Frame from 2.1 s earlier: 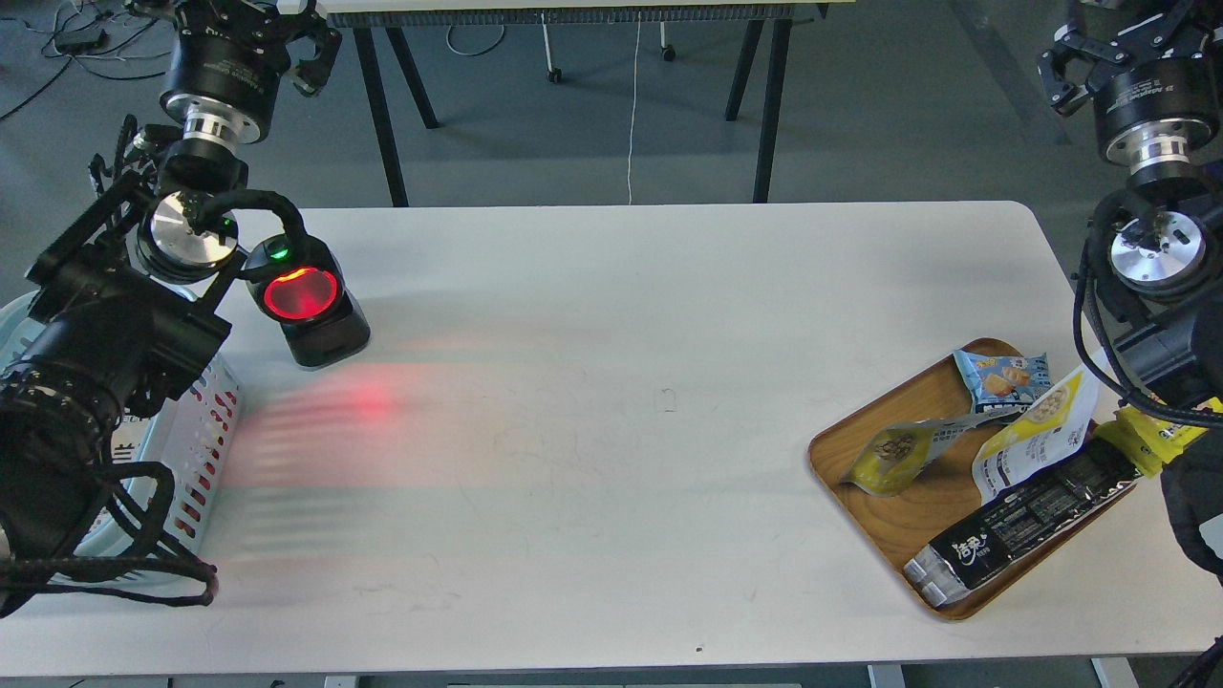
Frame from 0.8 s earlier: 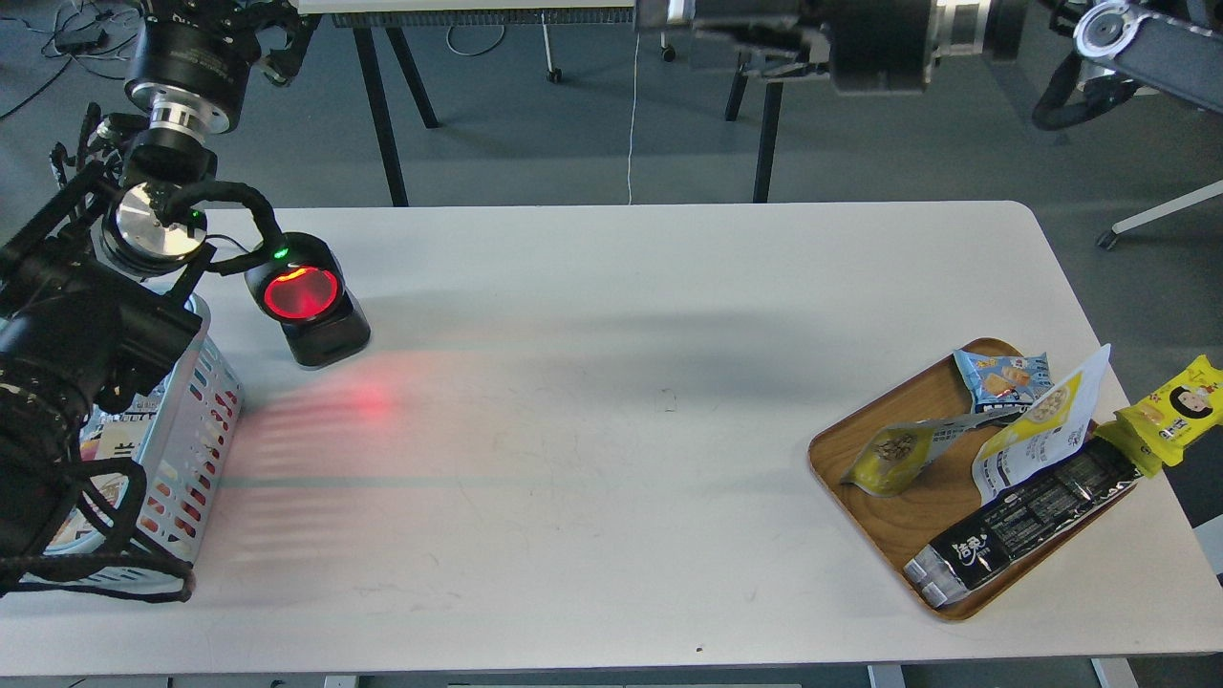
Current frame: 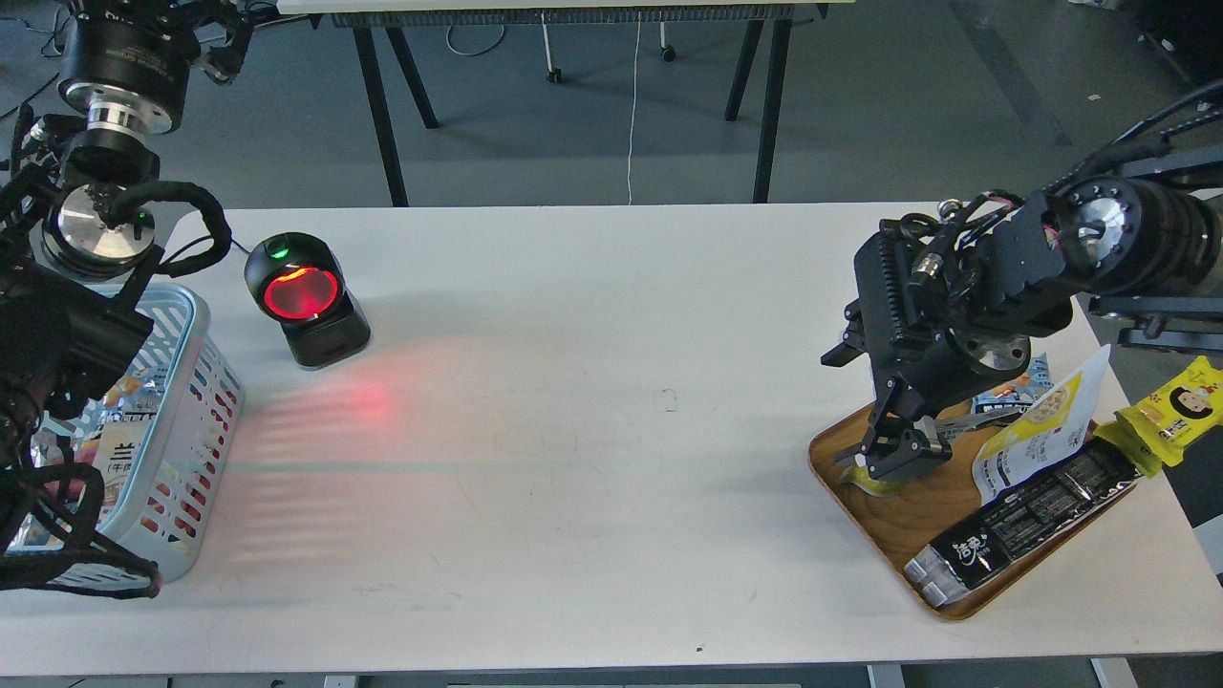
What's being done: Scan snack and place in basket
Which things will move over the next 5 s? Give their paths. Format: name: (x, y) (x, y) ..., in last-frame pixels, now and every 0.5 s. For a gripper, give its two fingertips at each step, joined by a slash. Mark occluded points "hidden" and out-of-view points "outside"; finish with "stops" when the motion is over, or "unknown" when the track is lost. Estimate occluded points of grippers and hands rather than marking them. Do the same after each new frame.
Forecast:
yellow and white snack pouch: (912, 449) (908, 450) (902, 451) (828, 415) (659, 352) (562, 363) (537, 398) (551, 409) (566, 420) (567, 431) (568, 434)
robot's right gripper: (833, 451)/(824, 363) (924, 451)/(918, 406) (927, 424)/(927, 422) (891, 387)/(891, 387) (689, 308)/(689, 308) (596, 329)/(596, 329) (564, 373)/(564, 373) (573, 379)/(574, 371) (594, 367)/(600, 322) (590, 160)/(644, 108) outside

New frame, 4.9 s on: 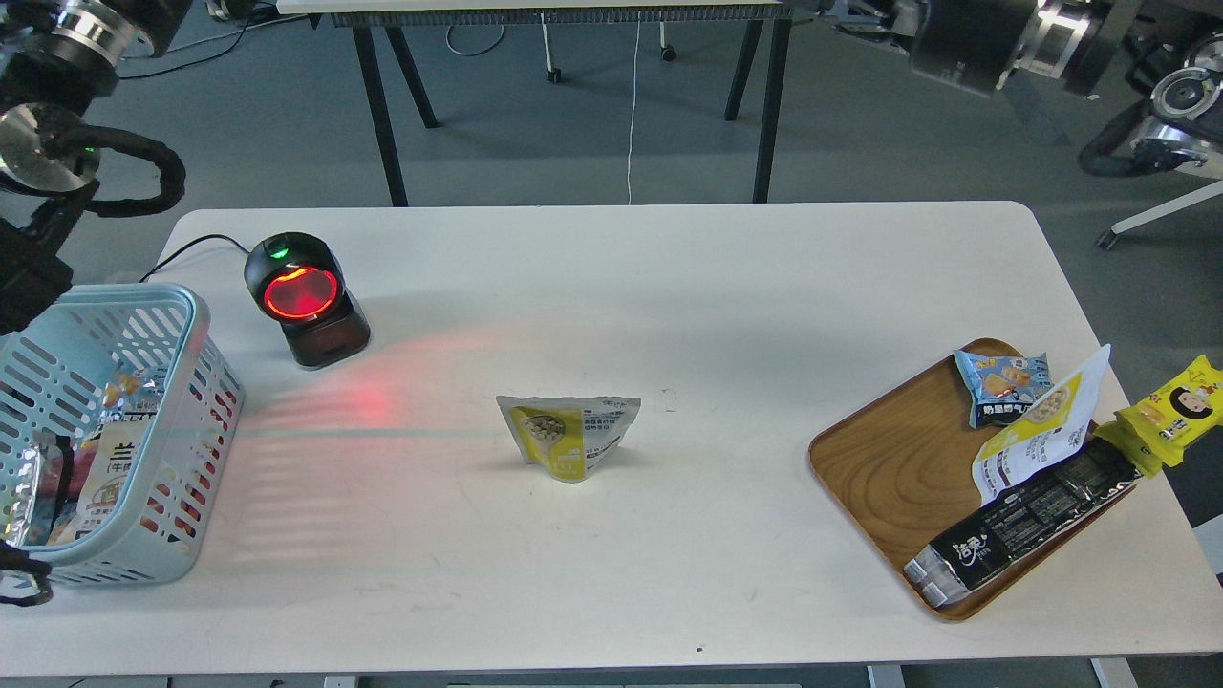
yellow and white snack pouch: (568, 434) (568, 434) (568, 434) (568, 434) (568, 434) (568, 434) (571, 434) (586, 437) (522, 374) (424, 327) (383, 323)
robot's left gripper: outside outside (672, 261)/(631, 211) (620, 392)/(605, 340) (597, 411)/(587, 375) (586, 419)/(576, 387) (590, 410)/(587, 400) (590, 402)/(590, 402) (529, 328)/(529, 328) (413, 287)/(413, 287) (364, 286)/(364, 286)
robot's right gripper: outside outside (1150, 5)/(1031, 60) (1158, 13)/(1039, 68) (1156, 11)/(1036, 66) (1160, 9)/(1040, 64) (1159, 10)/(1039, 66) (1161, 8)/(1041, 64) outside/(1069, 49) stops

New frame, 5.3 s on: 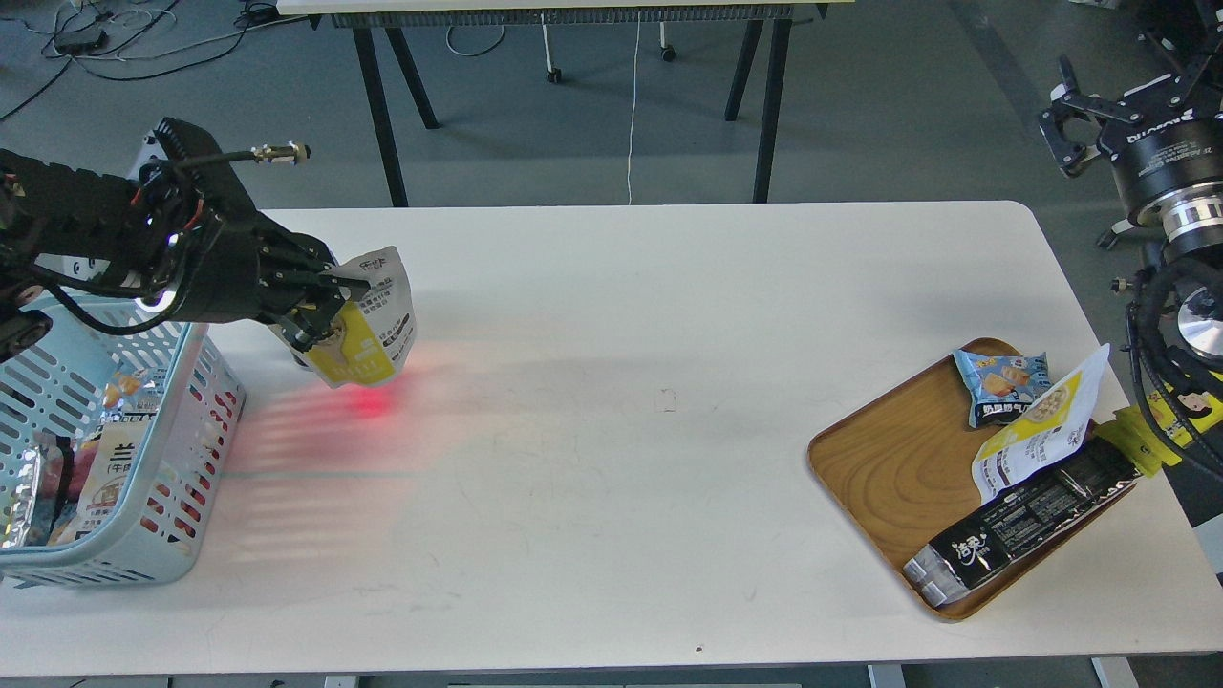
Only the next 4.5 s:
yellow and white snack pouch: (357, 321) (361, 330) (363, 337) (337, 309) (292, 257) (89, 279) (50, 366) (92, 398) stops
robot's left gripper: (353, 282)/(353, 282) (358, 288)/(358, 288) (364, 301)/(364, 301) (365, 298)/(365, 298) (307, 218)/(307, 218) (4, 217)/(4, 217) (1, 295)/outside (83, 54)/(49, 99) outside outside/(202, 16)
robot's right gripper: outside/(1071, 49) outside/(1072, 44) outside/(1074, 38) outside/(1071, 36) outside/(1072, 39) outside/(1073, 40) outside/(1069, 41) outside/(1103, 6) outside outside/(1071, 16)

